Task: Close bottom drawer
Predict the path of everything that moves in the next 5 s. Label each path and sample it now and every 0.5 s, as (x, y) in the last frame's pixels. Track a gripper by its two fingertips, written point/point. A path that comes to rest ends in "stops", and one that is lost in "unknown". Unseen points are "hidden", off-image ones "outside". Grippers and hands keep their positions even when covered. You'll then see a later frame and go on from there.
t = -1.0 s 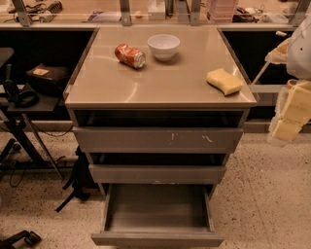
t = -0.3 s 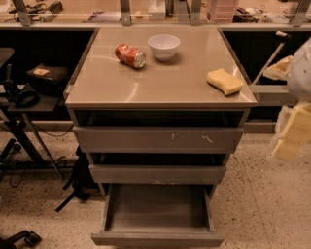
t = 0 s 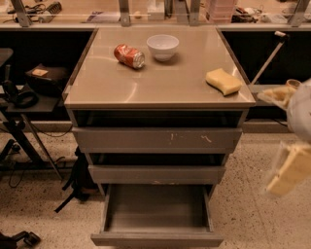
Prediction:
robot gripper: (258, 96)/(269, 193) (240, 134)/(237, 229) (209, 174)/(200, 247) (205, 175)/(196, 246) (206, 182)/(197, 247) (211, 207)/(202, 247) (216, 214)/(207, 247) (215, 222)/(206, 247) (213, 230)/(205, 247) (219, 238)/(209, 247) outside

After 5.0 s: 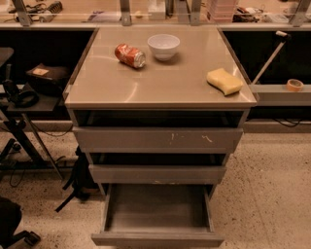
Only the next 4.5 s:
gray drawer: (157, 213) (157, 213) (157, 213) (157, 212) (157, 206) (158, 197) (157, 194) (157, 189) (157, 181) (157, 181)
robot gripper: outside outside outside outside (200, 235)/(190, 247) (199, 227)/(189, 247) (198, 220)/(188, 247) (196, 208)/(186, 246) (194, 197)/(184, 237) (190, 199)/(180, 236)

